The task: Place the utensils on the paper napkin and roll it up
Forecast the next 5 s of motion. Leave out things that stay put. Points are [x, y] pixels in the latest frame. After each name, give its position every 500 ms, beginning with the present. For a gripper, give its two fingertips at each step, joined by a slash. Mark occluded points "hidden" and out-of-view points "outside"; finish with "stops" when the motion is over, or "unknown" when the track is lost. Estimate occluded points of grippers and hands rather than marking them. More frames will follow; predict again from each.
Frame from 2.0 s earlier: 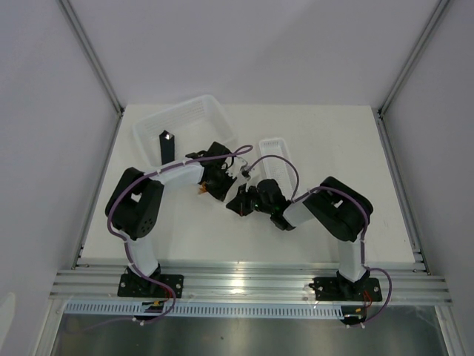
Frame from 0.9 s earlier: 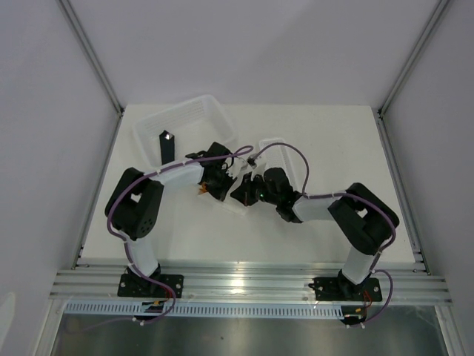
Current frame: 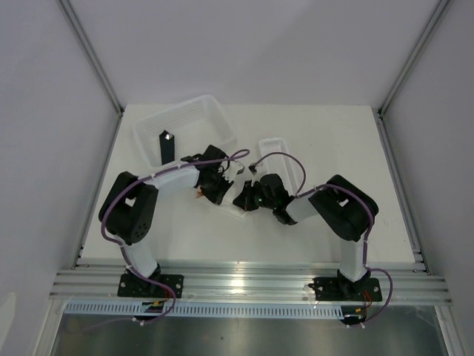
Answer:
robot's left gripper: [218, 201]/[220, 203] [200, 206]/[202, 208] [209, 198]/[210, 201] [207, 199]/[208, 201] [216, 196]/[218, 199] [218, 201]/[220, 203] [219, 201]/[221, 203] [217, 201]/[219, 203] [213, 195]/[216, 198] [190, 188]/[194, 192] [179, 193]/[184, 197]
robot's right gripper: [234, 202]/[234, 202] [234, 202]/[234, 202] [234, 203]/[234, 203] [234, 203]/[234, 203] [234, 204]/[234, 204] [237, 206]/[238, 206] [240, 204]/[246, 203] [236, 210]/[237, 210] [237, 210]/[237, 210] [232, 209]/[232, 209] [230, 205]/[230, 205]

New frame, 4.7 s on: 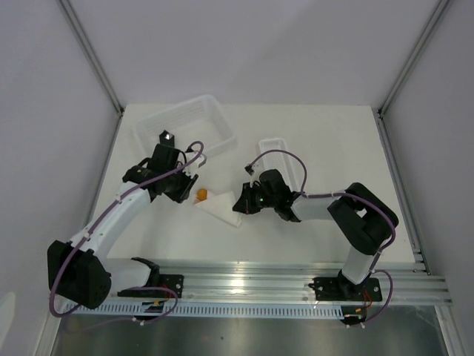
white napkin roll with orange utensils: [219, 206] [217, 202] [220, 188] [221, 157] [219, 121] [209, 117] [198, 114] [190, 116] [186, 122] [183, 128] [180, 133]
robot's left gripper: [183, 193]/[188, 197] [178, 192]/[184, 197] [178, 193]/[185, 199] [164, 166]/[179, 178] [175, 139]/[193, 160] [195, 133]/[206, 159] [202, 124]/[211, 147] [204, 128]/[208, 140] [204, 137]/[205, 139] [193, 133]/[194, 134] [188, 142]/[189, 144]
robot's right gripper: [233, 208]/[233, 208] [231, 203]/[231, 203] [233, 198]/[233, 198] [239, 162]/[239, 162] [241, 141]/[241, 141] [237, 141]/[237, 141] [225, 141]/[225, 141] [217, 142]/[217, 142] [214, 145]/[214, 145] [231, 147]/[241, 137] [197, 148]/[201, 140]

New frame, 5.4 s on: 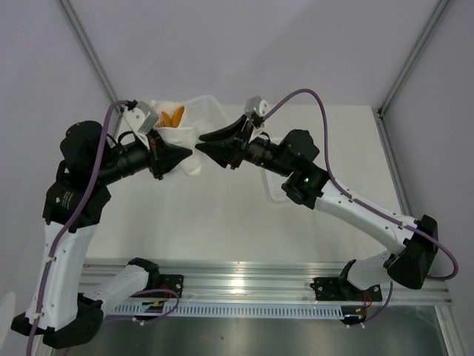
white napkin roll with orange utensils: [178, 137] [183, 143] [185, 150] [189, 149] [194, 141] [198, 134] [197, 129] [197, 128] [196, 128] [194, 129] [193, 128]
robot's left gripper: [190, 148]/[192, 149] [196, 153]/[197, 155] [198, 162]/[198, 164] [190, 153]/[200, 171] [192, 153]/[200, 179] [199, 152]/[204, 168] [200, 156]/[203, 172] [199, 165]/[201, 173] [199, 162]/[201, 177] [199, 154]/[202, 171] [201, 161]/[201, 163]
robot's right gripper: [196, 144]/[199, 137] [197, 147]/[198, 141] [197, 160]/[197, 160] [201, 161]/[201, 161] [203, 152]/[203, 152] [200, 150]/[200, 150] [200, 148]/[200, 148] [201, 147]/[201, 147] [201, 149]/[201, 149] [199, 153]/[199, 153] [196, 159]/[196, 147]

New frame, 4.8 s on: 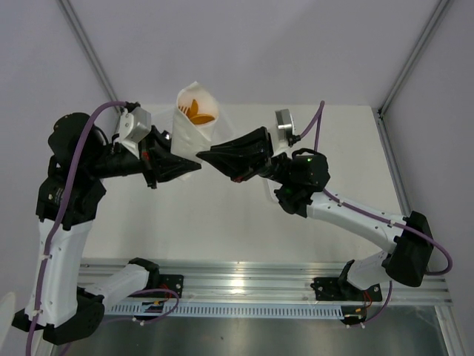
white napkin roll with orange utensils: [193, 129] [192, 128] [189, 127] [190, 112] [196, 94] [184, 117] [186, 130] [189, 139] [193, 143] [196, 144] [199, 143]
large white plastic basket: [185, 132] [185, 132] [185, 132] [185, 132] [185, 132] [185, 133] [187, 134] [191, 135] [194, 136] [197, 136] [200, 135]
black napkin roll: [167, 148] [167, 148] [167, 148] [167, 148] [167, 148] [167, 148] [168, 148] [172, 148] [177, 147] [179, 146] [180, 145]
robot's left gripper: [202, 161]/[202, 163] [200, 162]/[201, 164] [199, 161]/[199, 163] [180, 145]/[198, 172] [151, 156]/[178, 170] [126, 158]/[153, 161] [127, 157]/[151, 155] [142, 156]/[158, 153] [150, 157]/[160, 154] [152, 156]/[162, 154] [156, 158]/[162, 157]
robot's right gripper: [197, 152]/[197, 152] [195, 162]/[194, 145] [188, 150]/[188, 150] [194, 129]/[194, 129] [195, 99]/[195, 99] [190, 133]/[190, 133] [186, 138]/[186, 138] [192, 150]/[192, 150] [194, 149]/[194, 149] [198, 150]/[198, 150] [201, 149]/[202, 150]

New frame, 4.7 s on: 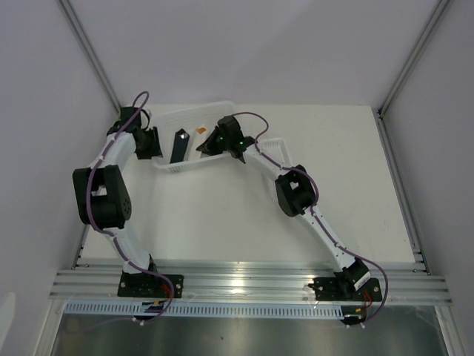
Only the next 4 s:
white napkin roll with orange utensils: [198, 144] [200, 142] [203, 142] [205, 144] stops
robot's left gripper: [154, 158]/[163, 156] [158, 157]/[161, 157] [160, 157]/[163, 156] [162, 159]/[165, 158] [162, 160]/[165, 159] [162, 160]/[165, 159] [156, 162]/[174, 157] [119, 131]/[146, 130] [80, 173]/[110, 168]
robot's right gripper: [199, 150]/[199, 150] [202, 148]/[205, 150] [202, 142]/[210, 148] [203, 140]/[214, 147] [207, 140]/[219, 147] [210, 131]/[224, 136] [204, 104]/[220, 105] [282, 58]/[307, 62] [357, 105]/[379, 116]

